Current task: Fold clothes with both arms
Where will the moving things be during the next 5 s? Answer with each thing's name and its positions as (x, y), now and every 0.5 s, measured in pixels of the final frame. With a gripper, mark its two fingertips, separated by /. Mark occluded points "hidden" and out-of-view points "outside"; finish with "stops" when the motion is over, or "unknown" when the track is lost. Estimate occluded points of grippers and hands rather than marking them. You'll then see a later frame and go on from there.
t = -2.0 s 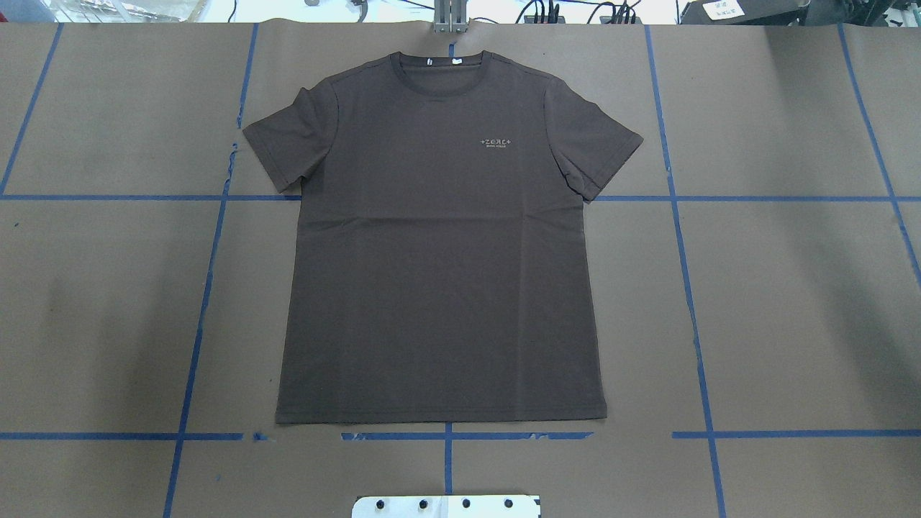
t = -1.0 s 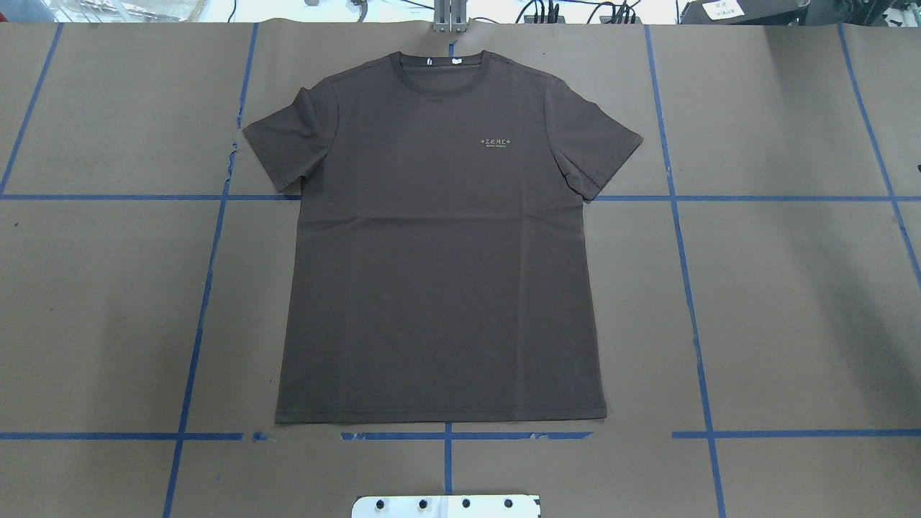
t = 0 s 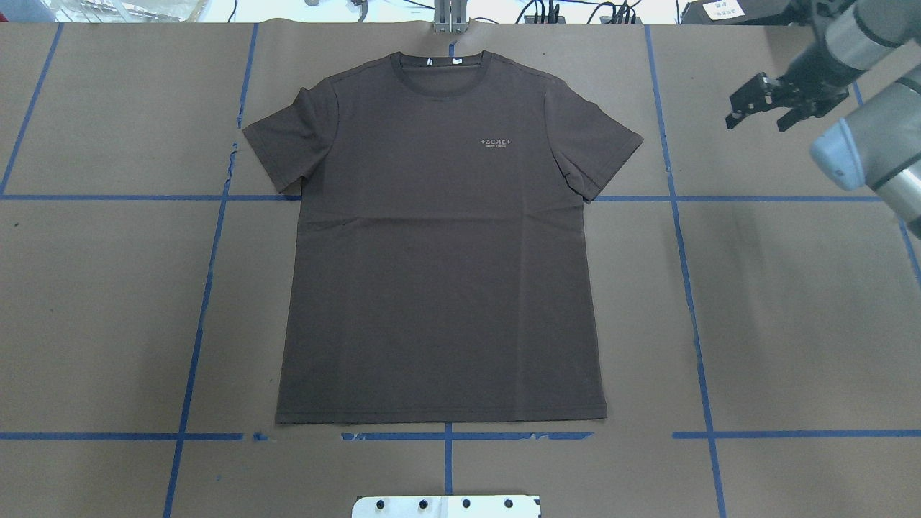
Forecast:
robot's left gripper: outside outside outside outside outside outside outside outside (7, 146)/(49, 147) (152, 139)/(200, 134) (228, 155)/(272, 150)
robot's right gripper: (726, 127)/(773, 129) (639, 119)/(680, 130) (622, 127)/(659, 137) (625, 135)/(650, 142) (631, 141)/(634, 141) (582, 134)/(583, 134) (505, 135)/(510, 137) (472, 122)/(507, 136) (509, 123)/(554, 143) (602, 122)/(646, 148) (648, 142)/(691, 169)

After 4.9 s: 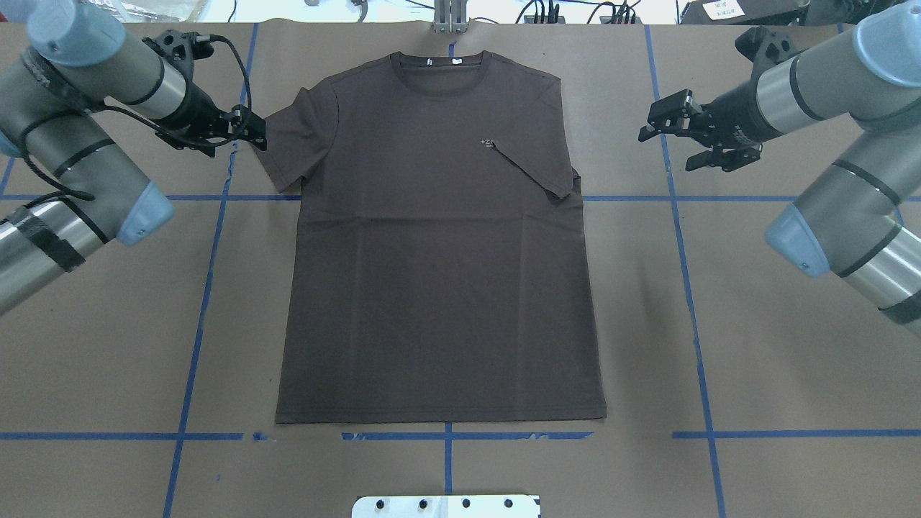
robot's left gripper: (216, 152)/(262, 146) (240, 150)/(281, 145) (238, 140)/(273, 137) (240, 140)/(267, 139) (259, 132)/(259, 132) (287, 107)/(287, 107) (347, 107)/(348, 107) (364, 124)/(367, 123) (374, 147)/(401, 138) (333, 178)/(366, 167) (299, 195)/(337, 183)
robot's right gripper: (640, 137)/(684, 164) (661, 151)/(705, 178) (664, 156)/(708, 182) (662, 156)/(705, 182) (661, 156)/(705, 182) (660, 158)/(704, 184) (656, 162)/(700, 187) (656, 163)/(700, 188) (647, 166)/(691, 192) (572, 250)/(621, 278) (552, 346)/(599, 378)

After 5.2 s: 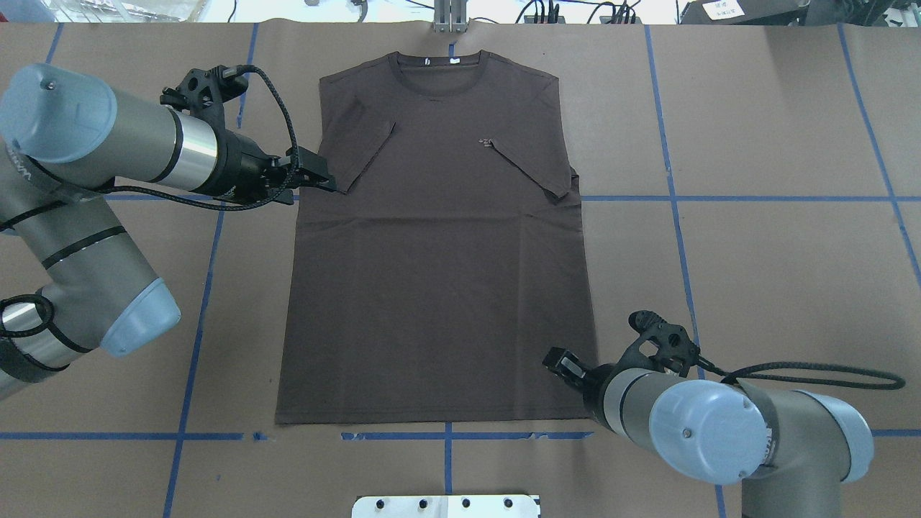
robot's left gripper: (295, 197)/(334, 185) (292, 197)/(332, 184) (292, 197)/(333, 184) (291, 197)/(333, 184) (292, 197)/(333, 183) (283, 252)/(324, 232) (271, 337)/(314, 319) (263, 392)/(303, 375) (258, 413)/(296, 397) (258, 422)/(295, 407) (260, 426)/(294, 413)
robot's right gripper: (556, 365)/(600, 397) (573, 392)/(612, 419) (577, 395)/(614, 420) (588, 401)/(609, 415) (597, 412)/(598, 413) stops

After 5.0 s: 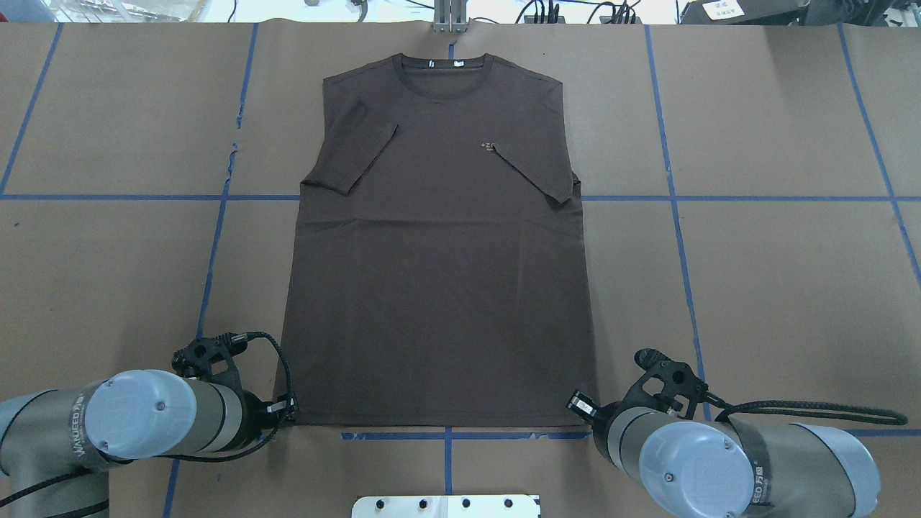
dark brown T-shirt: (439, 248) (439, 248) (440, 250) (453, 277) (457, 275) (459, 260) (455, 233) (447, 214) (443, 206) stops
robot's left gripper: (260, 427)/(294, 414) (274, 428)/(283, 424) (279, 428)/(280, 427) (273, 489)/(274, 489) (283, 462)/(284, 462) (303, 276)/(304, 276) (310, 173)/(310, 173) (309, 129)/(310, 129) (298, 121)/(299, 121) (296, 126)/(300, 124) (292, 124)/(311, 117)
robot's right gripper: (594, 416)/(596, 417) (595, 415)/(596, 416) (598, 417)/(599, 418) (637, 479)/(639, 480) (637, 414)/(639, 415) (585, 296)/(587, 297) (593, 223)/(594, 223) (580, 175)/(581, 175) (579, 148)/(580, 149) (572, 136)/(574, 137) (555, 127)/(587, 143)

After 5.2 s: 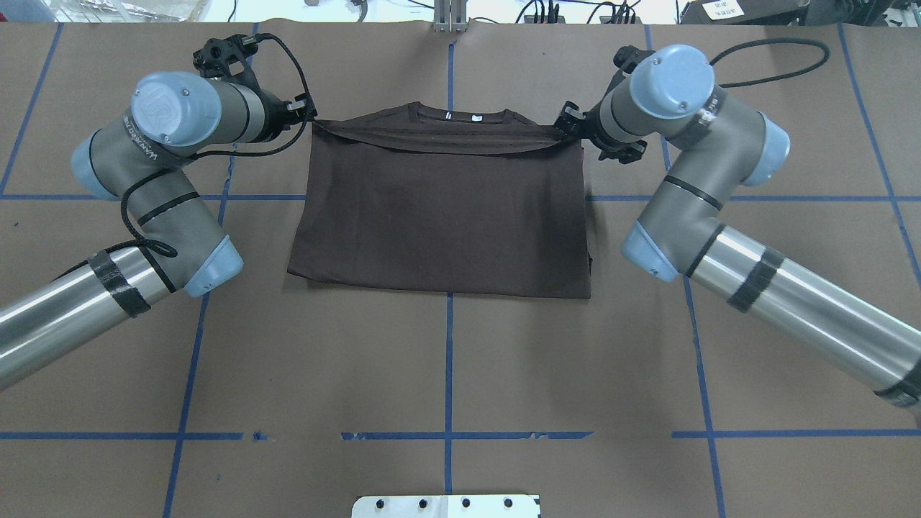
dark brown T-shirt: (443, 204) (443, 204) (443, 204) (443, 204) (443, 204) (447, 211) (484, 272) (512, 323) (522, 351) stops
robot's left gripper: (289, 124)/(311, 116) (285, 127)/(308, 118) (282, 137)/(306, 128) (282, 138)/(307, 128) (284, 137)/(308, 127) (285, 137)/(309, 127) (288, 140)/(312, 130) (302, 149)/(326, 140) (339, 204)/(363, 190) (347, 315)/(375, 301) (336, 345)/(365, 331)
robot's right gripper: (566, 137)/(601, 155) (582, 173)/(621, 204) (572, 234)/(611, 267) (568, 254)/(604, 283) (571, 262)/(602, 287) (576, 279)/(577, 280) (589, 335)/(589, 336) (633, 481)/(636, 483) (618, 403)/(666, 433) (628, 303)/(676, 340) (630, 292)/(676, 330)

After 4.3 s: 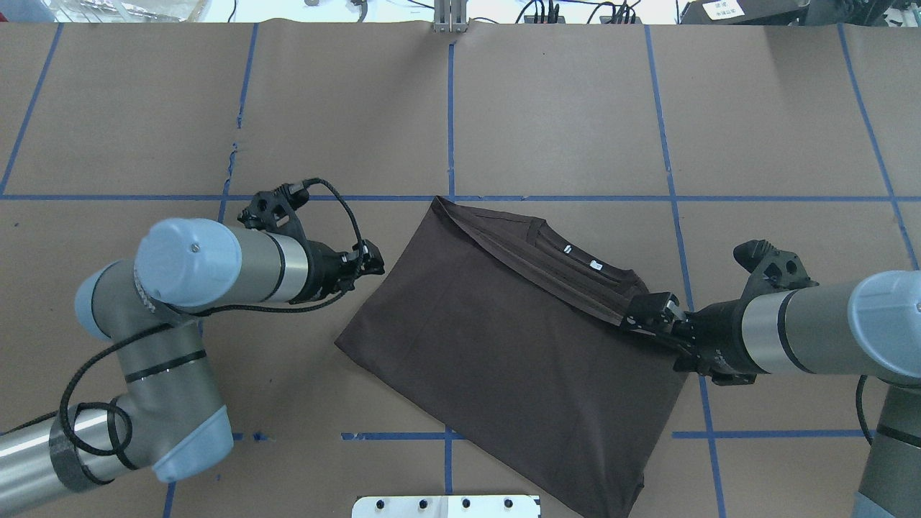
dark brown T-shirt: (522, 351) (522, 351) (522, 351) (521, 351) (504, 344) (454, 299) (422, 248) (407, 226) stops
robot's left gripper: (352, 281)/(380, 267) (338, 341)/(367, 327) (332, 347)/(361, 334) (339, 344)/(354, 337) (329, 322)/(330, 321) (309, 203)/(311, 203) (329, 79)/(333, 77) (289, 93)/(323, 76) (247, 127)/(297, 102) stops
robot's right gripper: (625, 325)/(674, 363) (630, 293)/(676, 331) (630, 292)/(676, 330) (630, 291)/(676, 329) (630, 291)/(676, 329) (629, 289)/(675, 327) (626, 289)/(672, 327) (584, 281)/(630, 318) (479, 280)/(528, 309) (465, 298)/(517, 312) (498, 317)/(550, 325)

